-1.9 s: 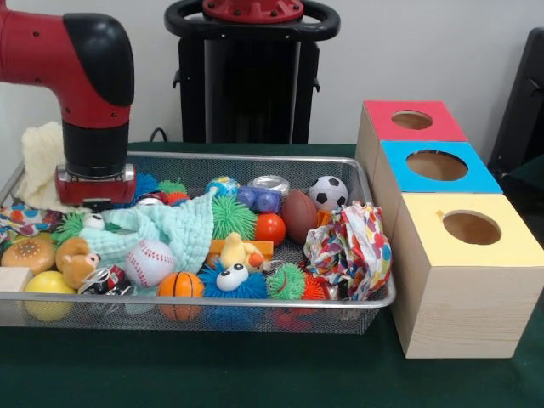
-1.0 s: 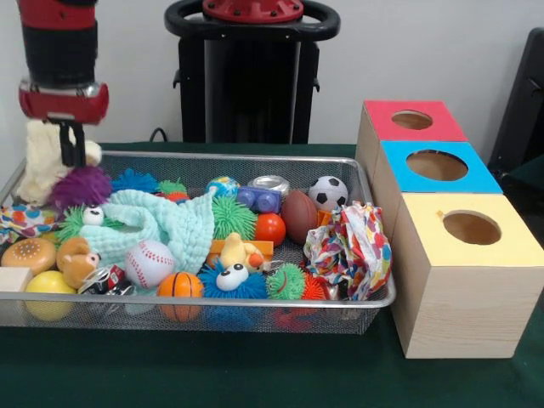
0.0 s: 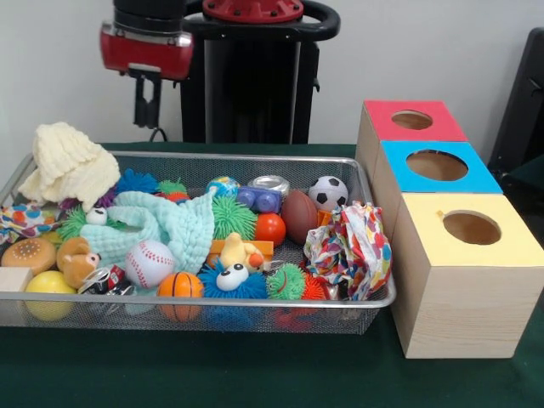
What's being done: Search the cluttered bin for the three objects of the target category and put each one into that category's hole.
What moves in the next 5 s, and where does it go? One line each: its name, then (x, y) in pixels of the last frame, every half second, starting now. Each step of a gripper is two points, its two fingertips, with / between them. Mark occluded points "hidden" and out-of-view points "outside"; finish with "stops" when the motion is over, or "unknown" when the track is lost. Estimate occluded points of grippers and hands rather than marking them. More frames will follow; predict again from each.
crumpled polka-dot paper: (350, 251) (350, 251) (350, 251) (350, 251) (350, 251) (350, 251) (350, 251) (350, 251) (352, 252) (354, 255) (338, 258)
green and orange spiky toy: (297, 286) (297, 286) (297, 286) (297, 286) (297, 286) (297, 286) (297, 286) (297, 286) (297, 286) (295, 286) (283, 290)
gripper: (140, 124)/(140, 124) (187, 126)/(187, 126) (211, 112)/(211, 112) (270, 107)/(270, 107) (285, 133)/(285, 133) (280, 152)/(280, 152) (288, 166)/(288, 166) (289, 186)/(289, 186) (312, 218)/(312, 218) (340, 244)/(340, 244) (323, 254)/(323, 254)

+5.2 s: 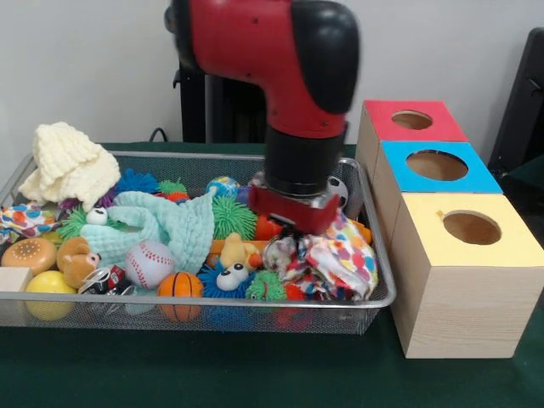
crumpled polka-dot paper: (326, 258) (273, 236) (262, 231) stops
gripper: (295, 265)/(295, 265) (169, 235)/(169, 235) (145, 212)/(145, 212) (211, 209)/(211, 209) (183, 195)/(183, 195) (135, 205)/(135, 205) (144, 220)/(144, 220) (191, 227)/(191, 227) (204, 214)/(204, 214) (206, 207)/(206, 207) (221, 215)/(221, 215)

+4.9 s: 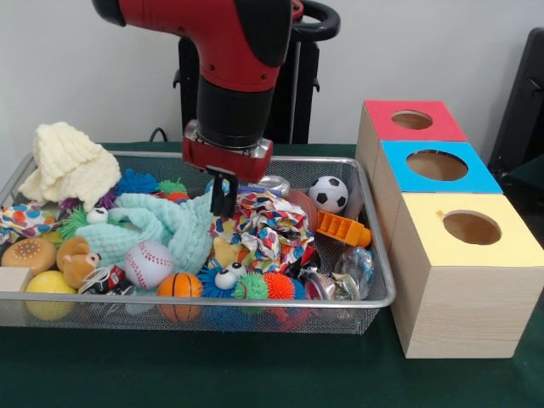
gripper: (214, 211)/(214, 211) (242, 222)/(242, 222) (241, 222)/(241, 222) (225, 217)/(225, 217) (241, 211)/(241, 211) (258, 215)/(258, 215) (271, 225)/(271, 225) (293, 233)/(293, 233) (307, 236)/(307, 236) (299, 238)/(299, 238) (308, 247)/(308, 247)

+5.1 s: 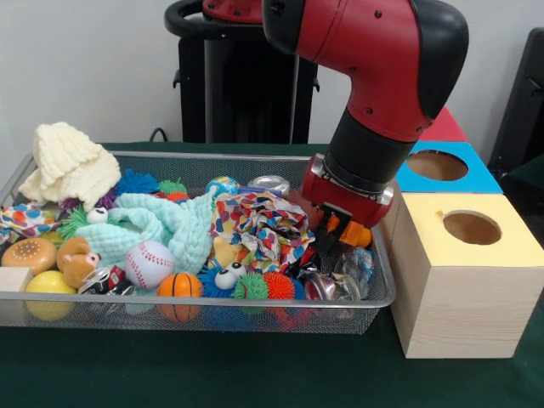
gripper: (313, 248)/(313, 248) (327, 238)/(327, 238) (339, 240)/(339, 240) (344, 254)/(344, 254) (355, 269)/(355, 269) (359, 269)/(359, 269) (357, 277)/(357, 277) (358, 286)/(358, 286) (343, 291)/(343, 291) (303, 294)/(303, 294) (324, 295)/(314, 290)

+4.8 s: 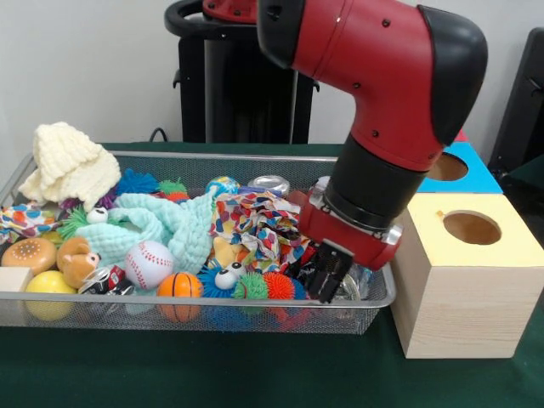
crushed silver-blue can: (354, 269) (354, 269) (354, 269) (354, 269) (354, 269) (354, 269) (353, 267) (346, 258) stops
gripper: (302, 294)/(302, 294) (342, 300)/(310, 284) (359, 312)/(325, 297) (351, 312)/(318, 297) (321, 299)/(288, 282) (295, 259)/(266, 242) (302, 263)/(273, 246) (332, 286)/(302, 270) (348, 274)/(318, 259) (346, 253)/(317, 238) (348, 245)/(319, 231)

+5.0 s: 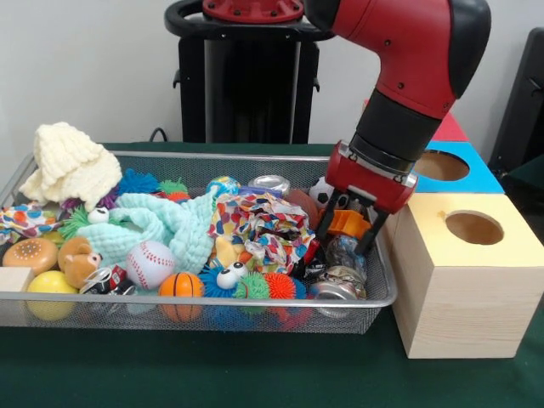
orange toy block: (345, 223) (345, 223) (345, 223) (345, 226) (344, 228) (343, 230) (343, 233) (343, 241) (342, 247) (342, 244) (340, 236)
crushed silver-blue can: (346, 256) (345, 255) (343, 252) (343, 254) (340, 255) (338, 257) (337, 258) (334, 260) (333, 263) (333, 262) (333, 258)
gripper: (348, 246)/(319, 232) (351, 256)/(320, 243) (348, 263)/(318, 252) (352, 263)/(322, 256) (351, 262)/(321, 258) (350, 266)/(320, 262) (350, 268)/(320, 264) (348, 278)/(318, 274) (345, 290)/(315, 286) (346, 285)/(316, 282) (347, 273)/(317, 271)

